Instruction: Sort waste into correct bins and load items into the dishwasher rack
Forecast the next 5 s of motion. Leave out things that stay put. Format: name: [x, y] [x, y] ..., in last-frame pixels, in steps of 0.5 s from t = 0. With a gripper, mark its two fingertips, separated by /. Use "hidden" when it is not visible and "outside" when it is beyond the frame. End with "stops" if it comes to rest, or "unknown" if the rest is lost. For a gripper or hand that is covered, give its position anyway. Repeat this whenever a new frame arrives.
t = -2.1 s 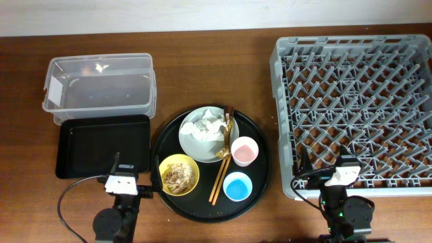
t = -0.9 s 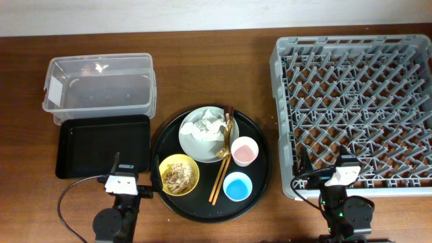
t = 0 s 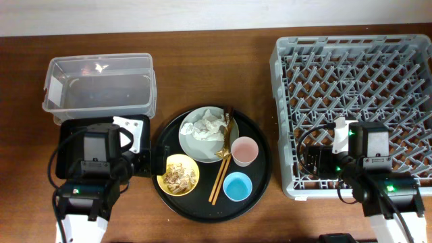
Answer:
small crumpled white napkin: [212, 124] [209, 119] [197, 98] [177, 90] [148, 95] [140, 97] hidden hidden [140, 97] stops
large crumpled white napkin: [202, 128] [202, 128] [202, 128] [202, 128] [202, 128] hidden hidden hidden [130, 88] [130, 88] hidden
gold wrapper: [226, 133] [226, 133] [225, 133] [225, 133] [225, 133] [225, 133] [225, 133] [225, 133] [223, 132] [210, 126] hidden
robot's left gripper: [134, 146]/[168, 150] [184, 119]/[206, 127] [212, 124]/[212, 124] [138, 77]/[138, 77] [160, 105]/[180, 109] [199, 137]/[199, 137] [130, 82]/[130, 82] [158, 97]/[176, 99] [223, 136]/[231, 139] [164, 87]/[164, 87] [115, 80]/[135, 78]

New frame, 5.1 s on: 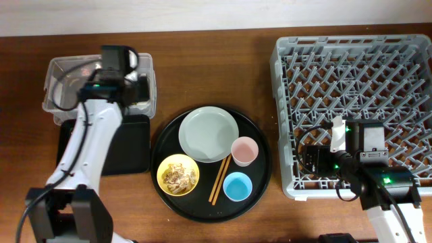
yellow bowl: [178, 175] [176, 173] [174, 171] [147, 150] [129, 134] [125, 129] [124, 126] [147, 140] [174, 167] [179, 172] [179, 172]
food scraps: [178, 178] [176, 175] [175, 173] [148, 152] [125, 139] [123, 142] [126, 146] stops
pink cup: [244, 151] [244, 151] [244, 151] [244, 151] [244, 151] [244, 151] [244, 151] [244, 151] [244, 151] [244, 151] [238, 133]
robot's left gripper: [126, 89]/[145, 88] [192, 170]/[209, 174] [198, 181]/[200, 181] [178, 142]/[178, 142] [138, 127]/[138, 127] [123, 120]/[123, 120] [118, 119]/[118, 119] [156, 135]/[156, 135] [192, 174]/[192, 174] [201, 122]/[223, 130] [233, 139]/[233, 139]

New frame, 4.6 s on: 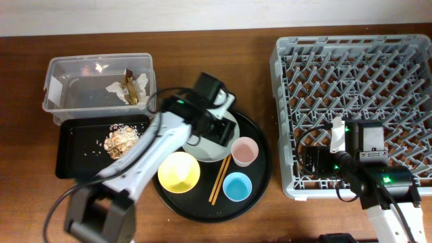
pink cup: [244, 151] [236, 129] [265, 124] [269, 124] [273, 125] [319, 132] [363, 143] [398, 152] [398, 154] [398, 154] hidden
blue cup: [237, 186] [237, 186] [237, 186] [237, 186] [237, 186] [237, 186] [237, 186] [237, 186] [236, 185] [225, 124] [235, 116]
robot's left gripper: [212, 126]/[232, 135] [228, 126]/[228, 126] [255, 119]/[255, 119] [260, 124]/[260, 124] [243, 127]/[251, 127] [162, 118]/[174, 118] [161, 118]/[174, 118] [170, 121]/[185, 121] [221, 178]/[231, 184] [206, 108]/[206, 108] [238, 104]/[238, 104]
robot's right gripper: [303, 155]/[339, 156] [310, 152]/[346, 157] [270, 145]/[278, 133] [271, 140]/[275, 129] [275, 136]/[283, 130] [356, 129]/[378, 135] [398, 139]/[419, 155] [363, 119]/[394, 140] [309, 125]/[344, 132] [305, 117]/[338, 124] [257, 121]/[265, 110]

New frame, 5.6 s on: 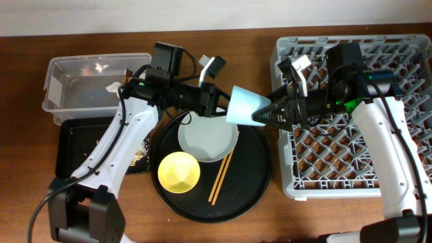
yellow bowl: [179, 172] [179, 172] [179, 172] [179, 172] [179, 172] [180, 177] [262, 134] [399, 57] [412, 74] hidden [383, 88]
blue cup: [247, 107] [303, 104] [353, 118] [378, 134] stops
grey plate: [208, 134] [208, 134] [208, 134] [208, 134] [208, 134] [208, 134] [207, 134] [207, 134] [207, 134] [207, 134] [219, 123]
robot's left gripper: [244, 109]/[244, 109] [216, 116]/[228, 114] [157, 116]/[176, 114] [150, 120]/[174, 118] [139, 131]/[165, 129] [105, 140]/[137, 131] [105, 140]/[137, 131] [105, 135]/[137, 126] stops
robot's right gripper: [254, 117]/[255, 107] [268, 122]/[279, 117] [384, 118]/[403, 129] [366, 112]/[390, 131] [263, 125]/[292, 123] [194, 181]/[209, 177] [232, 136]/[232, 136] outside [419, 78]/[420, 78] [321, 68]/[352, 65] [231, 141]/[240, 142]

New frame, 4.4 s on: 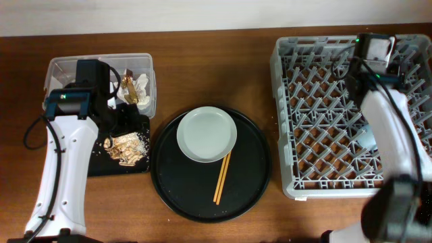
grey plate: [207, 134] [207, 134] [268, 79] [318, 71] [334, 78] stops
wooden chopstick: [226, 167] [226, 167] [229, 167] [230, 167] [230, 167] [230, 167] [230, 167] [230, 167] [242, 162] [253, 157] [290, 134]
wooden chopstick: [223, 164] [223, 164] [225, 165] [226, 165] [226, 165] [226, 165] [226, 165] [226, 165] [230, 166] [233, 167] [234, 167]
robot's right gripper: [371, 73]/[401, 75] [228, 136]/[242, 137] [257, 113]/[257, 113] [377, 67]/[378, 67] [314, 79]/[343, 80] [227, 167]/[248, 166] [229, 168]/[249, 170] [228, 167]/[248, 169] [238, 173]/[256, 175] [248, 170]/[248, 170] [300, 123]/[300, 123]

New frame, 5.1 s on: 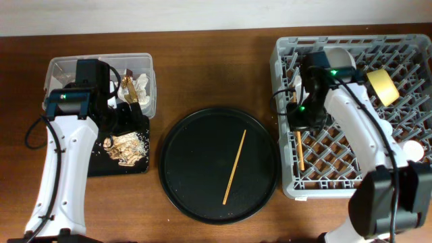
wooden chopstick: [234, 167] [234, 167] [239, 169] [247, 167] [269, 151] [291, 135] [295, 135] stops
robot's left gripper: [105, 135]/[140, 124] [105, 135]/[141, 124] [105, 136]/[141, 125] [105, 136]/[141, 125] [105, 136]/[141, 125] [105, 136]/[141, 125] [114, 141]/[150, 134] [112, 166]/[150, 162] [108, 167]/[147, 163] stops
robot's right gripper: [298, 128]/[298, 128] [252, 122]/[270, 120] [229, 167]/[247, 169] [242, 171]/[243, 171] [282, 122]/[282, 122] [290, 129]/[302, 129] [309, 132]/[333, 137] [308, 163]/[343, 162] [308, 164]/[344, 163] [308, 158]/[346, 153] [302, 149]/[337, 145]

